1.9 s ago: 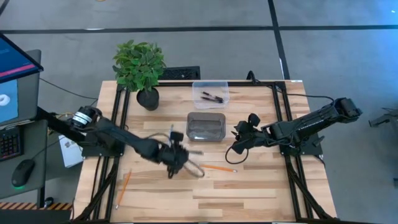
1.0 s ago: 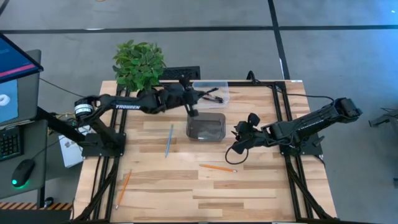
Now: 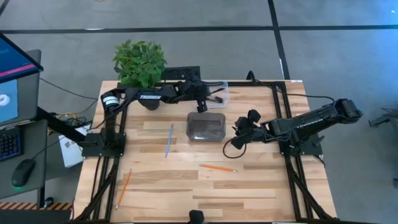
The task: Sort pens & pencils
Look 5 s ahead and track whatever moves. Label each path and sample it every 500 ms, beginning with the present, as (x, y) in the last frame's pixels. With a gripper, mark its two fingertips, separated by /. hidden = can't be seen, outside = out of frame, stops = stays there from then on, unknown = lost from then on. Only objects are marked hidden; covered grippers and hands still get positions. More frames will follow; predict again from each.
gray pen: (212, 93) (209, 95) (209, 100) (210, 106) stops
robot's left gripper: (209, 93)/(210, 94) (204, 98)/(204, 98) (204, 97)/(205, 99) (208, 97)/(208, 99) (201, 139)/(200, 141) (196, 157)/(195, 159) (199, 162)/(198, 164) stops
robot's right gripper: (232, 127)/(235, 123) (232, 127)/(235, 123) (232, 127)/(235, 123) (232, 128)/(234, 124) (230, 147)/(231, 142) (234, 171)/(234, 166) (233, 177)/(233, 171) (232, 172)/(233, 167) (231, 173)/(232, 169) (232, 170)/(233, 168) (235, 169)/(235, 167)

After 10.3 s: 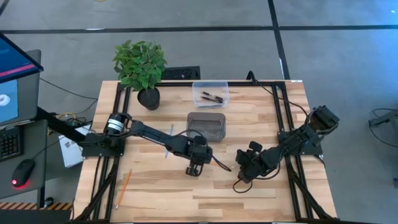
orange pencil: (218, 165) (214, 152) (206, 130) stops
robot's left gripper: (203, 159)/(202, 159) (198, 150)/(198, 150) (192, 129)/(192, 129) (193, 125)/(193, 126) (194, 129)/(194, 129) (194, 134)/(194, 134) (194, 133)/(195, 136) (177, 129)/(180, 133) (165, 136)/(168, 139) (168, 141)/(171, 143) (166, 145)/(170, 146)

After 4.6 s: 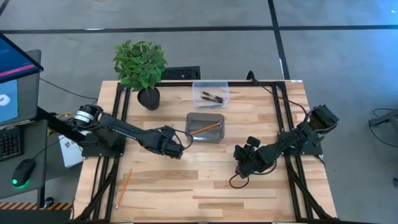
blue mechanical pencil: hidden hidden hidden hidden hidden hidden hidden (200, 166) (200, 165) (203, 164) (207, 162)
robot's left gripper: (168, 141)/(171, 143) (165, 146)/(169, 148) (166, 151)/(167, 152) (166, 155)/(167, 155) (160, 171)/(160, 171) (168, 170)/(168, 170) (189, 167)/(189, 167) (192, 168)/(192, 168) (193, 166)/(193, 166) (193, 166)/(193, 166) (199, 162)/(199, 162)
robot's right gripper: (238, 158)/(240, 151) (237, 158)/(239, 152) (237, 158)/(239, 152) (236, 159)/(238, 153) (235, 161)/(238, 155) (224, 167)/(225, 160) (222, 166)/(223, 160) (221, 168)/(222, 162) stops

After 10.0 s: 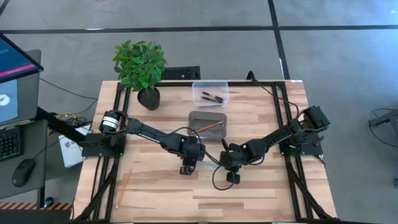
blue mechanical pencil: (209, 164) (208, 163) (206, 162) (205, 161) (201, 147) (205, 135) (207, 127) (207, 127) (207, 129) stops
robot's left gripper: (194, 159)/(193, 163) (193, 161)/(193, 161) (193, 162)/(193, 162) (194, 158)/(194, 158) (194, 145)/(194, 145) (194, 130)/(194, 130) (193, 133)/(193, 133) stops
robot's right gripper: (227, 168)/(227, 167) (226, 167)/(227, 166) (228, 165)/(229, 159) (235, 151)/(237, 145) (236, 148)/(239, 142) (247, 144)/(251, 138) stops

